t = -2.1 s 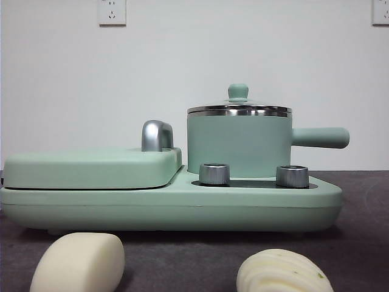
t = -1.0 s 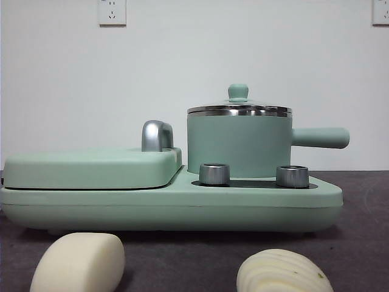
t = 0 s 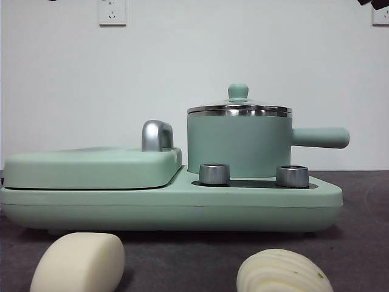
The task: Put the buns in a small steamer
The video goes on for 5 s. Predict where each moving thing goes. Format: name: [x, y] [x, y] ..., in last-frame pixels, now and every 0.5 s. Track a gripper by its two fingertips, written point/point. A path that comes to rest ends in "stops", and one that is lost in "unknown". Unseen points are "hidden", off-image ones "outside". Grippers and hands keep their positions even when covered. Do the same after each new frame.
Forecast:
glass pot lid with green knob: [239, 105] [239, 105] [239, 105] [239, 105] [239, 105] [239, 105] [239, 105] [239, 104] [235, 98] [212, 81] [168, 66]
left gripper: outside outside outside [209, 57]/[232, 46] [230, 79]/[251, 71] [234, 91]/[255, 85] [238, 93]/[253, 88] [241, 93]/[250, 89] [237, 86]/[246, 82] [216, 66]/[225, 61] [174, 50]/[183, 45]
right gripper: [360, 4]/[375, 9] [359, 2]/[379, 9] [359, 1]/[380, 10] [359, 1]/[380, 10] [359, 1]/[380, 10] [359, 1]/[380, 10] [359, 1]/[380, 10] [359, 1]/[380, 10] [359, 1]/[380, 10] [357, 0]/[379, 10] [336, 1]/[356, 15]

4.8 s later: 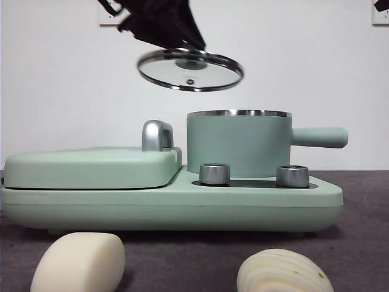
glass pot lid with green knob: [190, 69] [143, 62] [106, 49] [88, 42] [85, 40] [85, 40] [85, 41] [84, 41] [84, 41] stops
smooth white steamed bun: [78, 271] [78, 271] [78, 271] [78, 271] [78, 271] [87, 246] [158, 107] [228, 27] [234, 65] hidden hidden
left gripper: [196, 52]/[205, 47] [151, 46]/[160, 41] [116, 32]/[126, 27] [97, 24]/[108, 20] [95, 23]/[105, 19] [95, 24]/[105, 19] [94, 24]/[104, 20] [94, 24]/[104, 20] [94, 25]/[104, 20] [92, 25]/[101, 21] [91, 25]/[100, 21]
right gripper: [356, 0]/[377, 10] [298, 12]/[319, 28] [181, 70]/[212, 80] [84, 174]/[128, 162] [46, 268]/[97, 241] [63, 251]/[105, 233] [141, 92]/[183, 102] [214, 11]/[251, 28] [223, 57]/[252, 64] [217, 115]/[241, 117] [209, 109]/[239, 110]

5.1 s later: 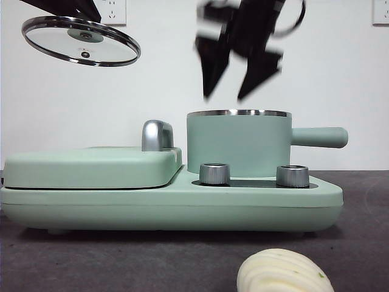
ridged scallion bun: [284, 280] [284, 280] [284, 280] [284, 280] [284, 280] [284, 280] [292, 260] [326, 14] [278, 15] [255, 90] hidden
right gripper: [206, 99]/[239, 100] [217, 8]/[253, 19] [231, 18]/[270, 39] [241, 103]/[278, 113] [234, 210]/[274, 193] [242, 279]/[285, 258] [261, 260]/[306, 245] outside [258, 7]/[298, 12] [238, 86]/[268, 86] [229, 128]/[266, 128]

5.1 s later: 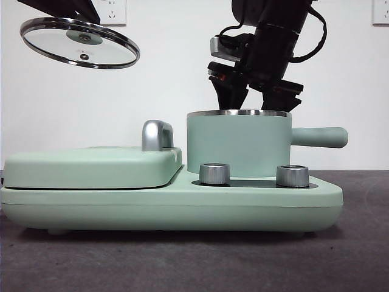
glass pot lid with green knob: [80, 43] [77, 46] [78, 45] [101, 43] [159, 56] [218, 75] [228, 91] [239, 99] [241, 100] [240, 103] [239, 105]
left gripper: [90, 27]/[100, 22] [88, 30]/[98, 25] [89, 29]/[99, 25] [110, 26]/[120, 21] [164, 39]/[173, 34] [220, 59]/[229, 53] [228, 77]/[238, 72] [240, 86]/[250, 81] [242, 87]/[251, 82] [241, 91]/[251, 87] [237, 93]/[251, 88]
right gripper: [228, 135]/[267, 135] outside [324, 1]/[365, 0] [337, 29]/[378, 36] [350, 35]/[386, 47] [359, 28]/[388, 40] [359, 28]/[388, 40] [361, 29]/[388, 41] stops

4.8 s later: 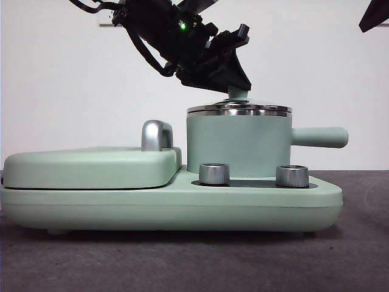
left gripper: [241, 93]/[250, 88] [233, 92]/[252, 87] [196, 67]/[221, 57] [117, 54]/[142, 36] [46, 75]/[73, 56] [35, 83]/[53, 69] [28, 86]/[34, 81] outside outside outside outside
right gripper: [361, 29]/[388, 41] [365, 35]/[388, 47] [362, 35]/[387, 49] [305, 48]/[342, 67] [250, 74]/[286, 89] [237, 80]/[263, 92] [240, 77]/[247, 83] stops

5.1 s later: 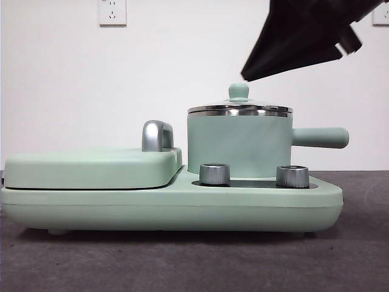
right gripper: [242, 75]/[247, 80] [360, 93]/[364, 98] outside outside outside outside outside outside outside outside outside

